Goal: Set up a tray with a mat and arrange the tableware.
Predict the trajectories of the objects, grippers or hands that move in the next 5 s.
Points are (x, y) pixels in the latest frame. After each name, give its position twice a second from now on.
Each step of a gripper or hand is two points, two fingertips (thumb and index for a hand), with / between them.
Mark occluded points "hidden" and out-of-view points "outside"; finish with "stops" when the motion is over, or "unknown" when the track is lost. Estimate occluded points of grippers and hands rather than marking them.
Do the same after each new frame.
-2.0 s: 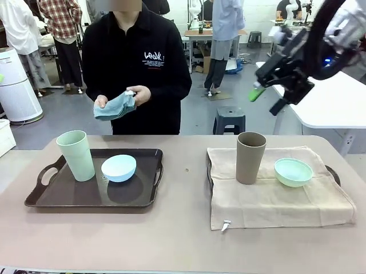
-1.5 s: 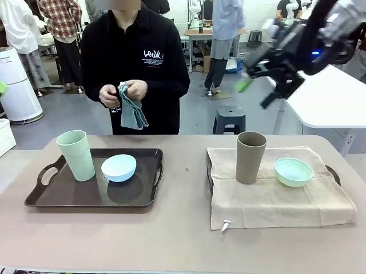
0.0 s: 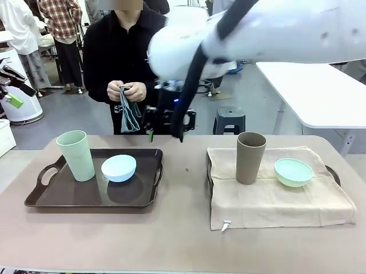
teal cloth mat: (129, 111) (125, 113) (121, 110) (117, 104) (106, 94) (107, 86) (115, 91) (123, 97) (129, 101) stops
hand on the left: (122, 84)/(121, 90) (116, 85)/(113, 89) (98, 83)/(93, 85) (77, 73)/(70, 75) (92, 51)/(84, 50) (94, 40)/(93, 43) (109, 48)/(109, 51) (117, 57)/(118, 60) (117, 63)/(119, 68) stops
hand on the right: (124, 86)/(125, 92) outside outside outside outside outside outside (126, 58)/(128, 62) (134, 63)/(133, 68) (136, 67)/(134, 71) (136, 66)/(134, 71)
robot's left gripper: (24, 104)/(35, 95) (24, 104)/(35, 95) (22, 106)/(35, 96) (23, 106)/(35, 96) (23, 106)/(35, 97) (27, 130)/(44, 118) (54, 137)/(66, 126) (53, 137)/(66, 126) (40, 148)/(58, 134) (55, 156)/(71, 142) (58, 159)/(74, 144)
robot's right gripper: (179, 142)/(151, 141) (165, 144)/(137, 147) (158, 141)/(131, 144) (152, 160)/(127, 160) (152, 161)/(127, 161) (152, 161)/(127, 161) (152, 161)/(127, 161) (152, 161)/(127, 161) (152, 161)/(127, 161) (151, 163)/(126, 163) (147, 164)/(122, 163)

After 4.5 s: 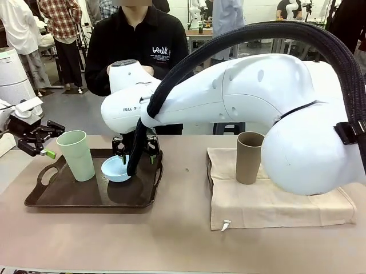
light green cup: (76, 155) (76, 155) (76, 155) (77, 155) (78, 155) (78, 155) (73, 147) (43, 108) (39, 99) (34, 91) (30, 84)
light blue bowl: (118, 168) (118, 168) (118, 168) (118, 168) (119, 167) (119, 164) (115, 159) (103, 136) (100, 129) (97, 121) (94, 115)
teal cloth mat: (130, 102) (130, 102) (130, 103) (130, 105) (129, 107) (128, 106) (127, 99) (125, 97) (113, 123) (102, 148) (93, 171)
hand on the left: (117, 64)/(119, 69) (119, 63)/(120, 68) (117, 63)/(116, 69) (109, 66)/(110, 73) (101, 68)/(101, 75) (90, 67)/(89, 74) (75, 58)/(78, 68) (68, 53)/(71, 62) (47, 92)/(51, 99) (26, 131)/(30, 137) (12, 162)/(16, 167)
hand on the right: (136, 67)/(134, 71) (136, 66)/(134, 71) (137, 65)/(137, 71) (142, 68)/(144, 72) (151, 71)/(154, 74) (162, 69)/(166, 72) (173, 62)/(173, 67) outside outside outside (149, 159)/(153, 165)
robot's left gripper: (55, 156)/(71, 142) (58, 159)/(74, 144) (65, 162)/(82, 148) (70, 164)/(87, 151) (82, 162)/(87, 158) (79, 162)/(88, 155) (74, 160)/(89, 149) (41, 119)/(58, 105) (25, 94)/(43, 77) (27, 98)/(45, 82) (27, 97)/(45, 81)
robot's right gripper: (151, 163)/(126, 163) (147, 164)/(122, 163) (147, 164)/(122, 163) (146, 165)/(124, 165) (142, 167)/(128, 167) (136, 166)/(134, 166) (135, 165)/(134, 165) (127, 135)/(125, 135) (121, 108)/(119, 108) (122, 112)/(121, 112) (122, 112)/(120, 112)

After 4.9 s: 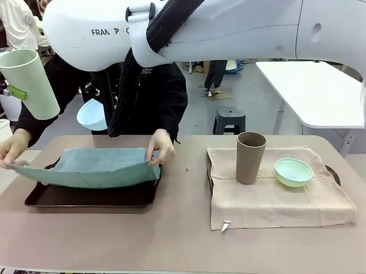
light green cup: (30, 84) (30, 84) (30, 84) (30, 84) (30, 84) (30, 84) (36, 96) (44, 110) (57, 132) (65, 144) (69, 149)
light blue bowl: (94, 115) (94, 115) (94, 115) (94, 115) (94, 115) (94, 115) (99, 122) (105, 131) (108, 146) (112, 159) (117, 165)
teal cloth mat: (93, 168) (94, 181) (95, 188) stops
hand on the left: (10, 162)/(14, 167) (23, 161)/(26, 168) (48, 154)/(47, 160) (73, 146)/(67, 147) (73, 130)/(68, 132) outside outside outside outside outside outside
hand on the right: (148, 159)/(151, 164) (154, 160)/(162, 167) (159, 154)/(167, 162) (162, 144)/(166, 148) (169, 135)/(172, 137) (159, 122)/(163, 123) (152, 119)/(154, 121) (145, 119)/(146, 122) outside outside outside
robot's left gripper: (27, 97)/(45, 81) (27, 97)/(45, 81) (27, 97)/(45, 81) (27, 97)/(45, 81) (27, 97)/(45, 81) (27, 97)/(45, 81) (41, 124)/(59, 109) (42, 124)/(59, 108) (57, 153)/(72, 137) (62, 156)/(78, 140) (68, 160)/(83, 144)
robot's right gripper: (122, 112)/(120, 112) (122, 112)/(120, 112) (122, 112)/(120, 112) (122, 112)/(120, 112) (122, 112)/(120, 112) (122, 112)/(120, 112) (130, 130)/(129, 130) (129, 129)/(128, 129) (129, 143)/(128, 143) (132, 164)/(130, 164) (135, 165)/(134, 165)

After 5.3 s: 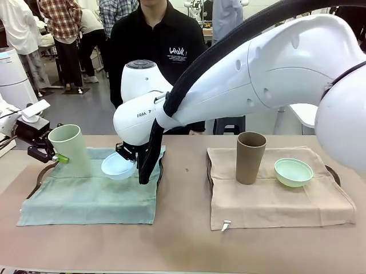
light green cup: (71, 151) (73, 153) (76, 156) stops
robot's left gripper: (68, 161)/(83, 146) (72, 169)/(88, 154) (71, 169)/(86, 154) (57, 167)/(68, 153) (50, 133)/(45, 123) (49, 118)/(39, 99) (51, 126)/(42, 110) (52, 124)/(43, 108) (52, 124)/(43, 108) (27, 134)/(5, 122) (36, 128)/(21, 120)
robot's right gripper: (137, 166)/(135, 166) (145, 172)/(133, 172) (141, 170)/(127, 170) (143, 152)/(114, 153) (171, 142)/(140, 146) (183, 110)/(144, 115) (180, 126)/(144, 130) (177, 122)/(140, 125) (176, 122)/(139, 124) (180, 109)/(144, 97) (180, 109)/(144, 97)

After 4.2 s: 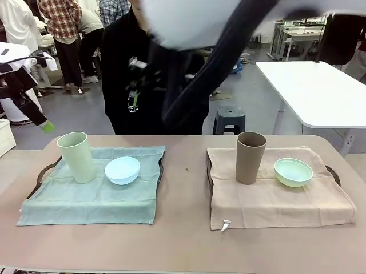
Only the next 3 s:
robot's left gripper: (50, 129)/(40, 114) (31, 134)/(10, 121) (29, 116)/(24, 117) (31, 116)/(25, 115) (6, 90)/(21, 111) (20, 86)/(31, 116) (21, 86)/(32, 116)
robot's right gripper: (174, 114)/(137, 107) (180, 109)/(144, 97) (180, 109)/(144, 97) (182, 110)/(147, 95) (200, 101)/(171, 73) (295, 132)/(291, 96) (301, 94)/(314, 54)

